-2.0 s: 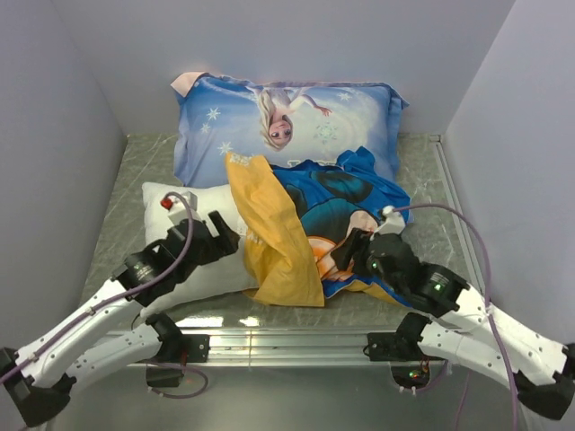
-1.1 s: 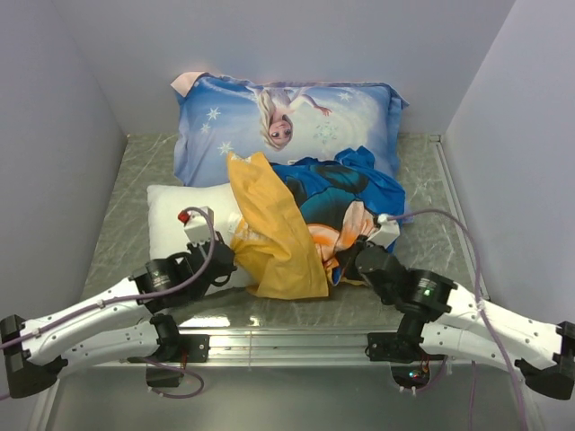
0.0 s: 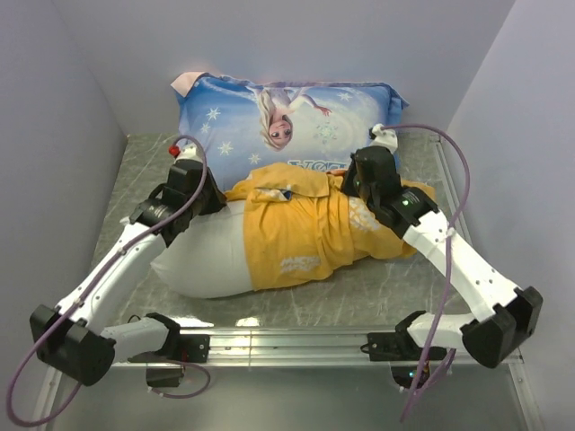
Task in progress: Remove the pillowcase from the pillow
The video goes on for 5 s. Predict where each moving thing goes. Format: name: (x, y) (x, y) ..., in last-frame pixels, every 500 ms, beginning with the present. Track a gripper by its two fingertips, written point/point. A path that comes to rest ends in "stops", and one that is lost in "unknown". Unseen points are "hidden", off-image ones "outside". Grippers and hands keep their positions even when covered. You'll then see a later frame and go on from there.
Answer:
white pillow: (253, 237) (251, 230) (250, 224) (250, 218) (253, 218) (256, 217) (253, 215) (250, 213) (248, 214) (241, 214) (235, 220)
yellow and blue pillowcase: (322, 224) (322, 214) (321, 205) (317, 199) (316, 197) (320, 196) (341, 193) (359, 193) (361, 203) (354, 209) (334, 213)
robot's left gripper: (224, 198)/(224, 198) (223, 185)/(223, 185) (224, 183)/(224, 183) (198, 159)/(224, 153) (192, 204)/(226, 198) (219, 200)/(219, 200) (195, 185)/(195, 185) (184, 181)/(184, 181) (178, 182)/(178, 182) (170, 182)/(171, 182) (167, 189)/(177, 183)
robot's right gripper: (346, 177)/(346, 177) (335, 156)/(360, 159) (302, 209)/(328, 203) (307, 193)/(309, 193) (308, 191)/(309, 191) (312, 188)/(313, 188) (377, 173)/(377, 173) (409, 167)/(409, 167) (425, 176)/(425, 176) (419, 176)/(419, 176) (349, 192)/(371, 198)

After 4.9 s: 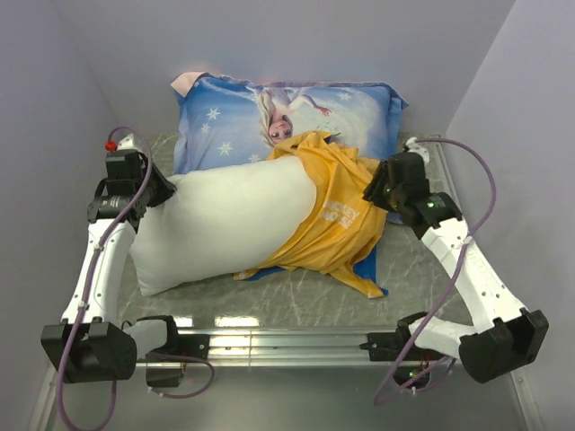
white pillow: (235, 220) (234, 220) (232, 219) (230, 218) (231, 216) (249, 220) (244, 233) (228, 253) stops
yellow and blue pillowcase: (334, 213) (333, 213) (333, 213) (333, 213) (332, 211) (334, 202) (377, 205) (442, 228) (376, 212) (384, 222) (372, 229)
robot's left gripper: (172, 188)/(173, 188) (150, 166)/(173, 155) (186, 181)/(210, 175) (214, 229)/(236, 225) (216, 240)/(244, 232) (213, 213)/(213, 213) (190, 210)/(190, 210) (195, 221)/(195, 221) (212, 216)/(212, 216) (214, 210)/(214, 210) (221, 212)/(228, 210)
robot's right gripper: (367, 190)/(381, 196) (321, 236)/(348, 237) (300, 276)/(326, 277) (290, 264)/(314, 268) (303, 258)/(303, 258) (333, 234)/(333, 234) (436, 182)/(436, 182) (477, 149)/(477, 149) (400, 151)/(400, 151) (444, 190)/(444, 190) (386, 215)/(389, 217)

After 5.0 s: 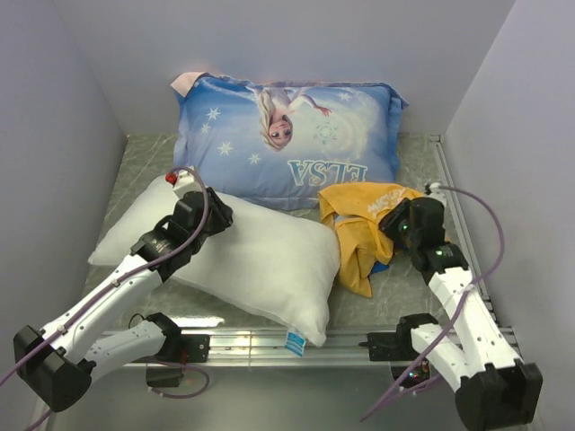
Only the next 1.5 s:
robot's left gripper: (221, 213)/(230, 210) (208, 202)/(239, 195) (203, 206)/(235, 203) (206, 212)/(237, 210)
robot's right gripper: (381, 218)/(387, 222) (376, 195)/(403, 208) (335, 223)/(366, 225) (342, 224)/(372, 227)

